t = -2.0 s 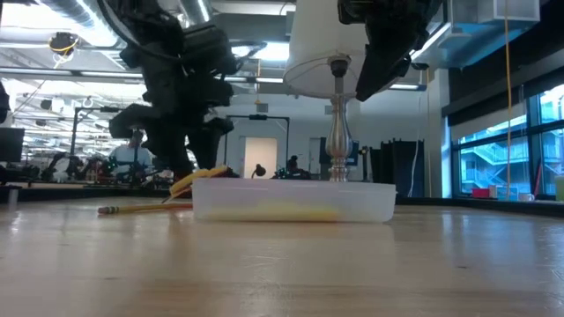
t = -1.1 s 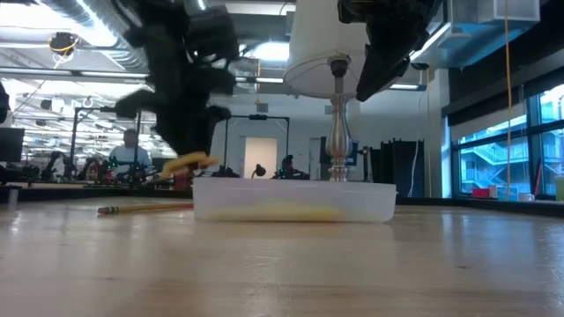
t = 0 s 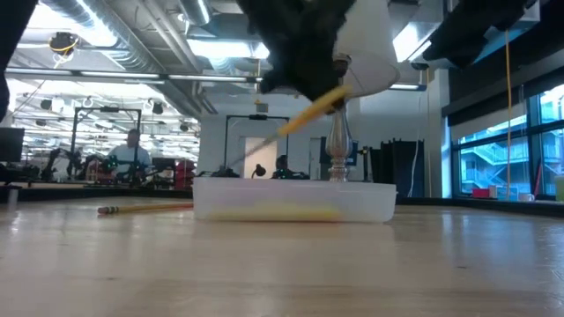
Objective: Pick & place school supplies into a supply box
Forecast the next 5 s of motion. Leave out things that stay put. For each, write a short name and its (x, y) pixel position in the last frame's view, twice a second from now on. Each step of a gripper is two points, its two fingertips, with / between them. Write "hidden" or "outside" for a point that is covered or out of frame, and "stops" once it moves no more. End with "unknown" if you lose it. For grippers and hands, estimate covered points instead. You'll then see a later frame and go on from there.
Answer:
yellow-handled scissors: (295, 123) (280, 145) (266, 167) (253, 183) (241, 198) (231, 210) stops
yellow pencil: (153, 208) (153, 208) (153, 208) (153, 208) (153, 208) (153, 208) (153, 208) (154, 208) (158, 208) (154, 204) (144, 183)
translucent supply box with pink lid: (294, 200) (270, 199) (246, 199) stops
robot's left gripper: (335, 112)/(340, 108) (330, 156)/(337, 154) (304, 167)/(310, 166) (298, 155)/(306, 152) (194, 86)/(200, 78) (115, 156)/(130, 153) (109, 198)/(124, 196) (92, 222)/(106, 223) (103, 221)/(107, 222) (102, 217)/(103, 218) (79, 189)/(79, 189)
robot's right gripper: (431, 45)/(425, 57) (434, 51)/(427, 62) (434, 51)/(427, 62) (433, 51)/(427, 62) (432, 50)/(426, 62) (415, 57)/(412, 66) stops

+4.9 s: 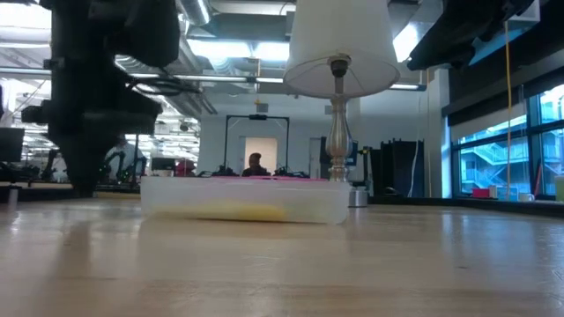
yellow pencil: (141, 196) (158, 132) (241, 115) (250, 156) (241, 202) (241, 209) (241, 210) (241, 210) (241, 210) (243, 210) (239, 213)
robot's left gripper: (83, 197)/(83, 197) (102, 136)/(102, 136) (192, 98)/(192, 98) (185, 172)/(185, 172) (189, 183)/(188, 183) (190, 183)/(187, 183) (189, 133)/(184, 129) (197, 139)/(184, 132) (183, 168)/(171, 167) (169, 202)/(164, 203) (156, 201)/(156, 201)
robot's right gripper: (411, 59)/(409, 67) (411, 59)/(409, 67) (409, 56)/(408, 65) (404, 46)/(403, 57) (388, 55)/(388, 65) (377, 68)/(378, 77) (376, 67)/(377, 76) (377, 68)/(378, 77) (377, 68)/(378, 77) (376, 69)/(378, 78) (383, 124)/(391, 133)

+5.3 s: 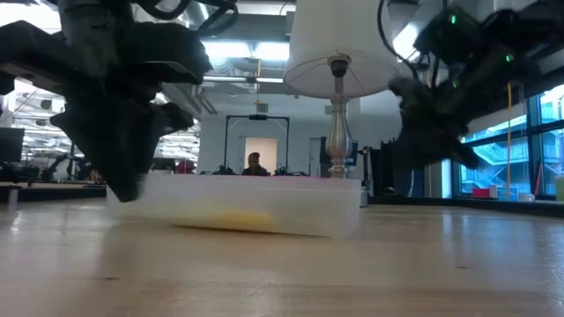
yellow-handled scissors: (224, 217) (248, 208) (254, 212) (255, 220) (250, 223) (244, 224) (257, 220) (267, 218) stops
yellow pencil: (229, 217) (253, 209) (258, 213) (259, 220) (253, 222) (247, 223) (260, 220) (269, 218) stops
translucent supply box with pink lid: (235, 204) (264, 194) (265, 198) (266, 205) (263, 206) (259, 202) (276, 171) (285, 157) stops
robot's left gripper: (133, 202)/(132, 202) (159, 192)/(159, 192) (158, 202)/(158, 202) (163, 209)/(163, 209) (156, 211)/(155, 211) (150, 213)/(149, 213) (169, 210)/(169, 210) (181, 208)/(181, 208) (203, 194)/(197, 193) (203, 188)/(190, 183) (212, 165)/(203, 161)
robot's right gripper: (386, 161)/(394, 169) (386, 172)/(393, 179) (373, 206)/(381, 212) (359, 194)/(365, 202) (356, 187)/(362, 196) (349, 174)/(354, 184) (342, 144)/(344, 156) (331, 121)/(332, 135) stops

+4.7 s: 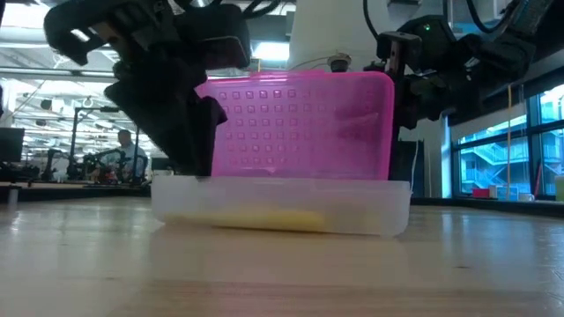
translucent supply box with pink lid: (284, 157) (282, 157) (282, 157) (279, 183) (279, 189) stops
robot's left gripper: (206, 181)/(194, 176) (207, 162)/(196, 159) (184, 154)/(173, 152) (143, 102)/(128, 90) (212, 110)/(204, 103) (233, 130)/(232, 129) (228, 162)/(228, 162) (232, 136)/(232, 136) (221, 24)/(221, 24) (179, 29)/(179, 29) (164, 35)/(163, 35)
robot's right gripper: (334, 119)/(334, 134) (334, 118)/(334, 133) (334, 118)/(334, 134) (334, 118)/(334, 133) (323, 114)/(323, 123) (337, 111)/(336, 121) (340, 158)/(339, 164) (328, 107)/(327, 116) (409, 6)/(399, 19) (460, 12)/(447, 27) (479, 18)/(466, 33)

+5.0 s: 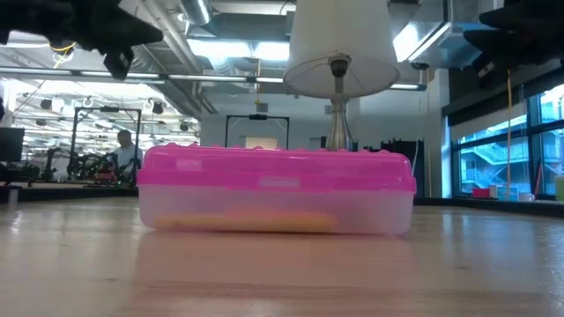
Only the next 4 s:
robot's left gripper: (164, 35)/(163, 35) (145, 51)/(145, 51) (144, 65)/(144, 65) (146, 81)/(146, 81) stops
robot's right gripper: (479, 18)/(466, 33) (489, 20)/(475, 35) (481, 27)/(469, 40) (480, 32)/(468, 44) (483, 69)/(470, 77) (490, 46)/(474, 55) (506, 32)/(487, 42) stops

